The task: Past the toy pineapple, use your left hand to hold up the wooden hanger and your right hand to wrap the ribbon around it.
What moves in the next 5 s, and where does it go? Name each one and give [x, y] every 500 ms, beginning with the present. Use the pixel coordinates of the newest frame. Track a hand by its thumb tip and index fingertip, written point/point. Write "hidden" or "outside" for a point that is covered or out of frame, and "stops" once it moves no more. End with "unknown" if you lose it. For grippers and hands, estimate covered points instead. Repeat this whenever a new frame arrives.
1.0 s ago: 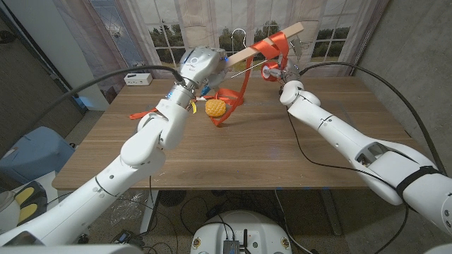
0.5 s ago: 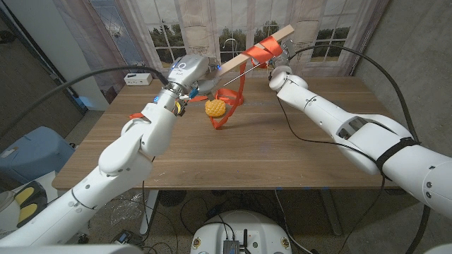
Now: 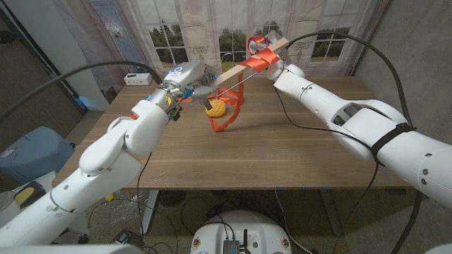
wooden clip hanger: [243, 71] [234, 80] [226, 90] [222, 92] [216, 95] [220, 78] [227, 62] [234, 50] [238, 44] [238, 53] [236, 68]
red satin ribbon: [238, 90] [236, 92] [234, 95] [232, 92] [231, 90] [225, 80] [222, 76] [232, 75] [234, 73] [237, 78] [238, 86]
red ribbon spool: [257, 46] [258, 37] [259, 24] [250, 9] [247, 2] [263, 4] [285, 18] [292, 36] [297, 51] [297, 66] [297, 78]
left robot hand: [216, 88]/[213, 75] [208, 96]/[208, 83] [204, 101]/[202, 88] [201, 102]/[200, 90] [198, 103]/[197, 91] [201, 84]/[200, 73] [210, 68]/[206, 61] [213, 57]/[210, 49] [217, 52]/[213, 44] [217, 62]/[214, 54] [217, 77]/[215, 69]
right robot hand: [253, 47]/[261, 41] [254, 37]/[261, 32] [254, 25]/[263, 20] [244, 9]/[254, 5] [241, 1]/[251, 0] [257, 4]/[266, 0] [278, 20]/[287, 13] [285, 39]/[296, 31] [290, 54]/[300, 46] [291, 68]/[300, 61] [290, 80]/[299, 73]

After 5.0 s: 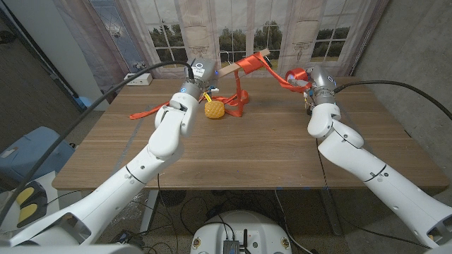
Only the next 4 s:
wooden clip hanger: [236, 68] [238, 83] [239, 97] [238, 107] [237, 117] [236, 126] [235, 131] stops
red satin ribbon: [238, 86] [239, 95] [240, 103] [237, 107] [234, 111] [234, 115] [237, 119] stops
red ribbon spool: [297, 78] [294, 90] [292, 101] [294, 106] [295, 111] [294, 116] [292, 121] stops
left robot hand: [217, 77]/[215, 69] [220, 91]/[217, 82] [222, 103]/[220, 95] [221, 110]/[220, 102] [220, 118]/[220, 109] [221, 119]/[223, 108] [224, 117]/[226, 105] [225, 112]/[227, 97] [227, 104]/[226, 90]
right robot hand: [290, 80]/[299, 73] [288, 91]/[296, 85] [286, 101]/[294, 96] [289, 107]/[296, 101] [291, 112]/[297, 106] [289, 116]/[296, 110] [285, 120]/[294, 111] [278, 117]/[289, 108] [273, 109]/[281, 99]

